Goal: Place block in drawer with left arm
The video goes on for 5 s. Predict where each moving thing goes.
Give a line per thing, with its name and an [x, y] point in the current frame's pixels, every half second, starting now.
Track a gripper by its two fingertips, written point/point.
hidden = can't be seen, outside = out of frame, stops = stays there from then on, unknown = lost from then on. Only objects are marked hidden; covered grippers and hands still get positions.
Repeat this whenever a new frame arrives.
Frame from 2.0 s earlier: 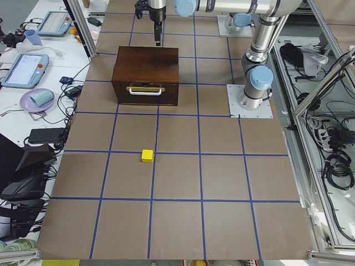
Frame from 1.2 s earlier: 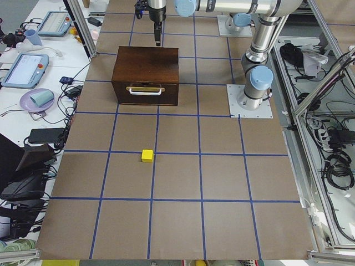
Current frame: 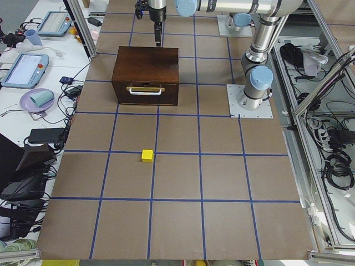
robot's left gripper: [159, 46]/[159, 35] [154, 51]/[155, 39] [145, 72]/[146, 59] [147, 96]/[147, 82] [144, 109]/[145, 93] [143, 110]/[144, 93] [145, 108]/[144, 92] [146, 106]/[145, 90] [146, 108]/[145, 92] [146, 108]/[145, 94] [145, 109]/[144, 95]

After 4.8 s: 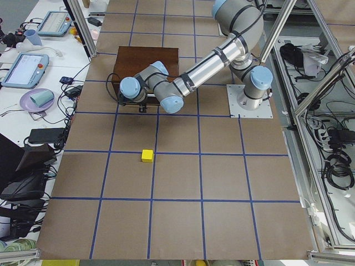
wooden drawer with white handle: [146, 83] [146, 84] [145, 86] [145, 88] [145, 90] [145, 92] [145, 94] [145, 95] stops
robot's left gripper: [145, 108]/[145, 95] [144, 110]/[144, 96] [144, 111]/[144, 98] [145, 116]/[145, 102] [145, 117]/[146, 104] [145, 119]/[146, 106] [145, 121]/[146, 108] [144, 121]/[145, 108] stops

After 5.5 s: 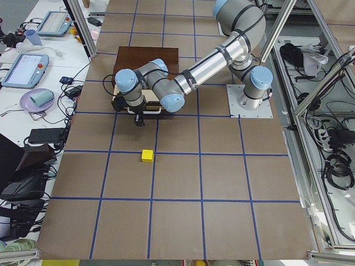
yellow block: [148, 156] [148, 156] [148, 156] [148, 156] [148, 156] [148, 156] [148, 156] [148, 156] [148, 156] [148, 155] [148, 146]
robot's left gripper: [143, 125]/[145, 112] [143, 127]/[145, 114] [143, 127]/[145, 114] [142, 131]/[144, 117] [144, 144]/[145, 130] [144, 155]/[146, 141] [145, 161]/[147, 147] [146, 163]/[149, 148] [147, 162]/[149, 149] [147, 160]/[149, 151] [148, 154]/[149, 145]

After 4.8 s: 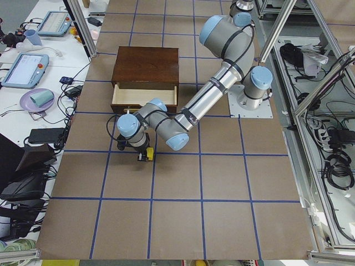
yellow block: [148, 154] [149, 136] [150, 118] [150, 103] [147, 94] [145, 92] [145, 96] [145, 98] stops
robot's left gripper: [147, 159]/[149, 149] [149, 146]/[151, 137] [151, 125]/[152, 115] [149, 104]/[150, 95] [146, 92]/[146, 84] [145, 96]/[145, 88] [145, 101]/[145, 93] [145, 102]/[145, 88] [147, 92]/[148, 78] [153, 79]/[153, 65] [161, 69]/[161, 55]

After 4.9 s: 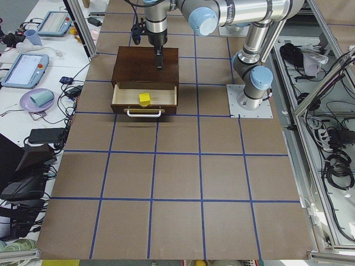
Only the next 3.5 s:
robot's left gripper: [160, 70]/[160, 56] [163, 64]/[162, 50] [163, 51]/[163, 38] [162, 46]/[163, 35] [160, 45]/[161, 34] stops

